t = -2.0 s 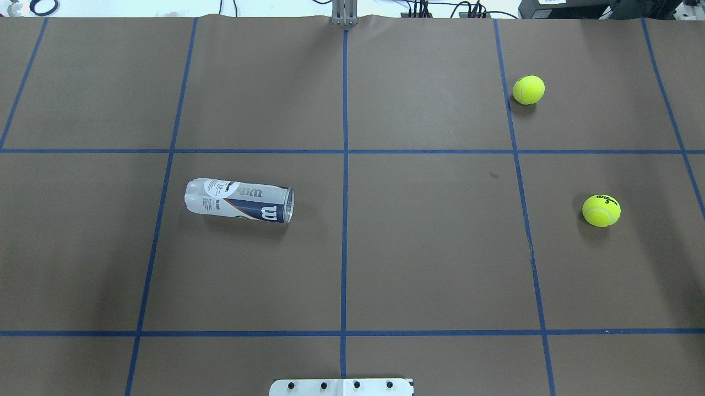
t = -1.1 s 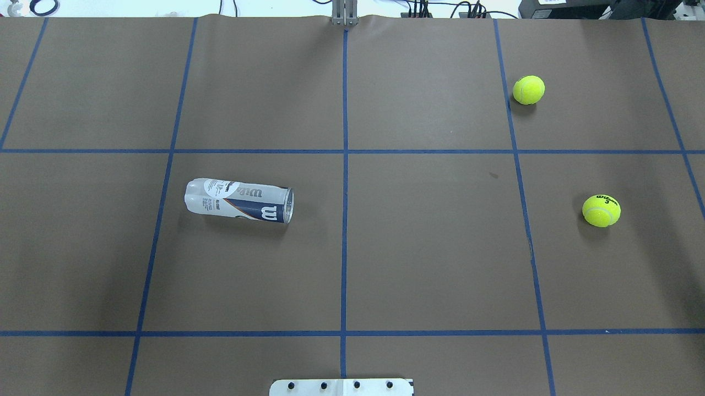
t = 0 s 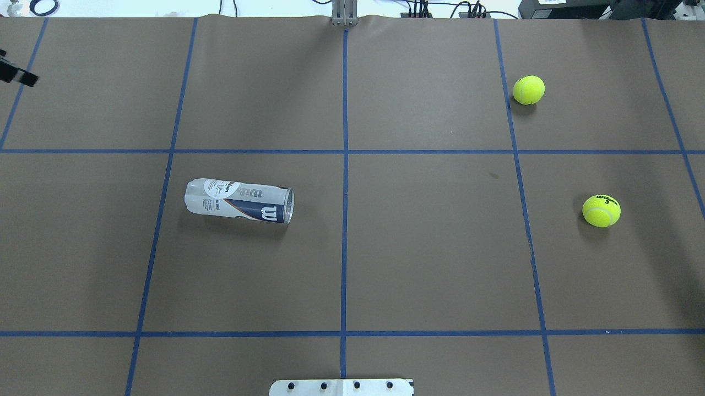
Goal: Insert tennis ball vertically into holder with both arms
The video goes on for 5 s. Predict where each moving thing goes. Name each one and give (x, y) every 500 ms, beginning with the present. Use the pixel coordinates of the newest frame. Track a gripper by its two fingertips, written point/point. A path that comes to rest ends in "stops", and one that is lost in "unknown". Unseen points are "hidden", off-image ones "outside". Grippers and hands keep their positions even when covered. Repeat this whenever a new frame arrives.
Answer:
robot's left gripper: (3, 59)/(32, 82) (137, 65)/(162, 96) (216, 96)/(231, 134) (261, 126)/(269, 167) (275, 145)/(279, 187) (287, 157)/(290, 200) (291, 165)/(291, 208) (291, 172)/(287, 215) (292, 184)/(288, 226) stops

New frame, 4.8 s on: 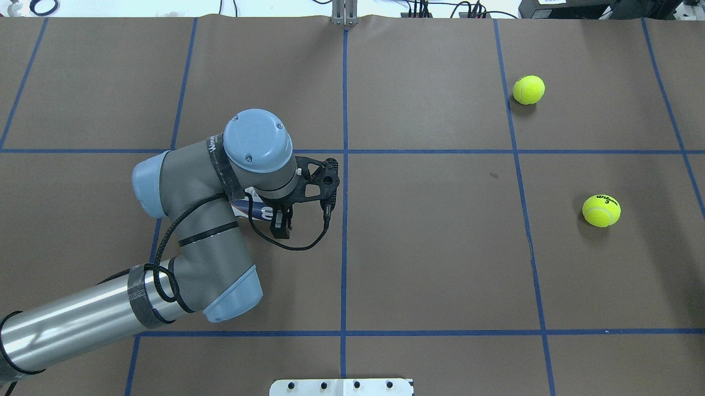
clear tennis ball can: (239, 201) (239, 201) (239, 201) (240, 201) (252, 197) (288, 189) (324, 181) (354, 152) (349, 130) (339, 129) (334, 137)
robot's left gripper: (291, 186)/(287, 227) (290, 187)/(286, 227) (292, 188)/(288, 226) (292, 188)/(287, 226) (293, 186)/(289, 219) (310, 164)/(309, 200) (358, 138)/(373, 173) (379, 99)/(403, 133) (352, 84)/(379, 116) (327, 82)/(354, 109) (322, 96)/(349, 121)

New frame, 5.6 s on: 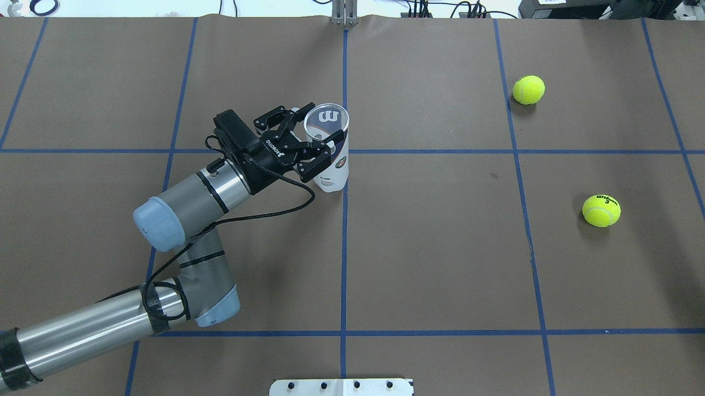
robot's left gripper: (317, 107)/(343, 131) (309, 107)/(335, 131) (307, 110)/(333, 134) (308, 110)/(333, 133) (303, 107)/(332, 133) (302, 106)/(333, 134) (301, 98)/(333, 127) (269, 97)/(299, 132) (231, 128)/(256, 162) (234, 148)/(259, 180) (245, 161)/(269, 193)

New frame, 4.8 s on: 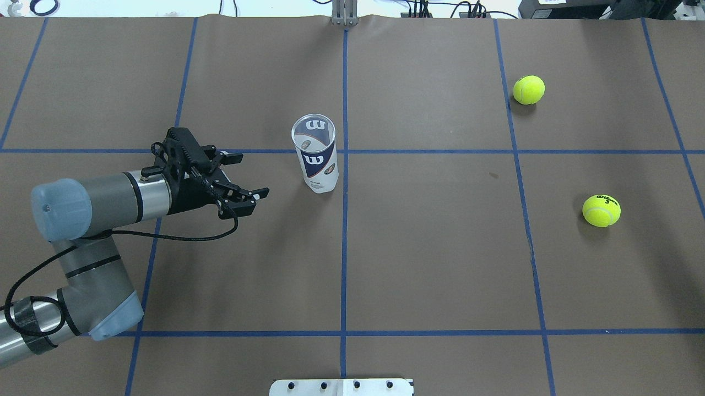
yellow tennis ball: (601, 210) (601, 210) (601, 210) (601, 210) (601, 210) (601, 210) (600, 211) (600, 211) (595, 197) (583, 160) (569, 132)
robot's left gripper: (243, 158)/(267, 190) (243, 163)/(267, 195) (240, 165)/(263, 197) (240, 165)/(263, 197) (240, 165)/(263, 197) (239, 165)/(262, 197) (239, 165)/(262, 196) (238, 165)/(261, 197) (238, 165)/(261, 197) (240, 167)/(263, 198) (264, 175)/(286, 206)
robot's right gripper: outside outside (638, 169)/(680, 168) (616, 198)/(656, 193) (604, 209)/(643, 202) (593, 215)/(631, 207) (583, 216)/(620, 207) (582, 217)/(618, 208) (576, 205)/(603, 198) (566, 164)/(592, 159) (548, 133)/(575, 129)

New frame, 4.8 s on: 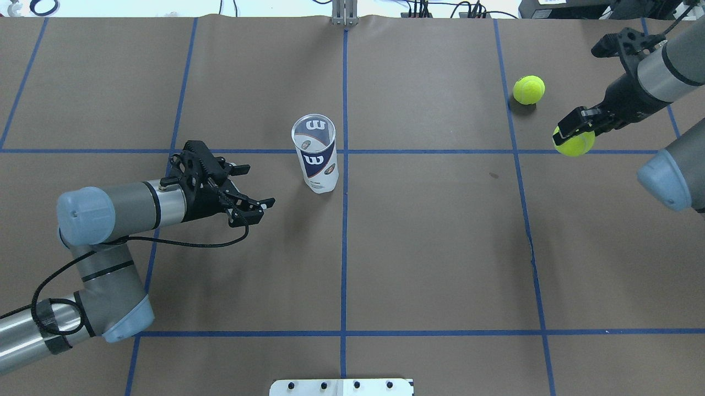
yellow tennis ball: (574, 139) (561, 123) (559, 117) (559, 114) (559, 114) (559, 114) (558, 114) (557, 111) (538, 108) (492, 101) (446, 95)
robot's left gripper: (251, 170)/(274, 201) (276, 175)/(299, 206) (290, 164)/(316, 194) (291, 162)/(317, 192) (294, 155)/(321, 184) (300, 151)/(328, 179) (302, 151)/(329, 179) (307, 150)/(334, 178) stops
robot's right gripper: (555, 142)/(582, 138) (542, 126)/(569, 122) (540, 118)/(566, 115) (539, 117)/(566, 113) (539, 117)/(566, 113) (540, 117)/(566, 113) (539, 117)/(565, 113) (540, 116)/(566, 113) (534, 109)/(561, 106) (517, 97)/(544, 95) (444, 89)/(474, 92)

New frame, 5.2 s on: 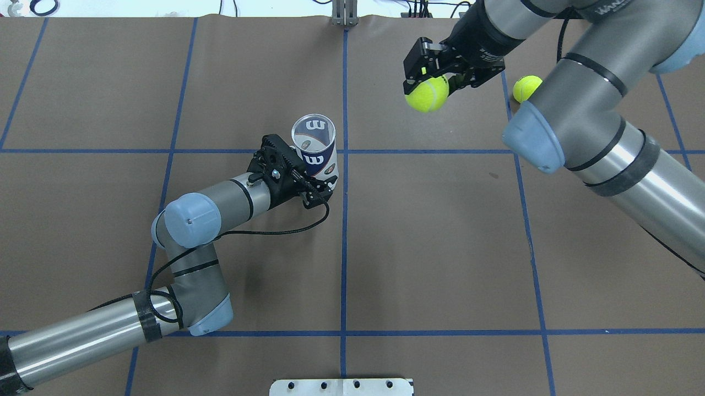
yellow tennis ball: (426, 92) (367, 86) (322, 95) (308, 111) (309, 120) (313, 125) (312, 133) (315, 152) (319, 171) stops
robot's right gripper: (408, 90)/(440, 94) (344, 80)/(380, 87) (302, 92)/(339, 97) (287, 108)/(324, 112) (288, 118)/(324, 121) (294, 123)/(329, 125) (293, 123)/(330, 125) (286, 119)/(336, 123) (284, 118)/(335, 122) (284, 117)/(335, 121) (323, 93)/(374, 97)

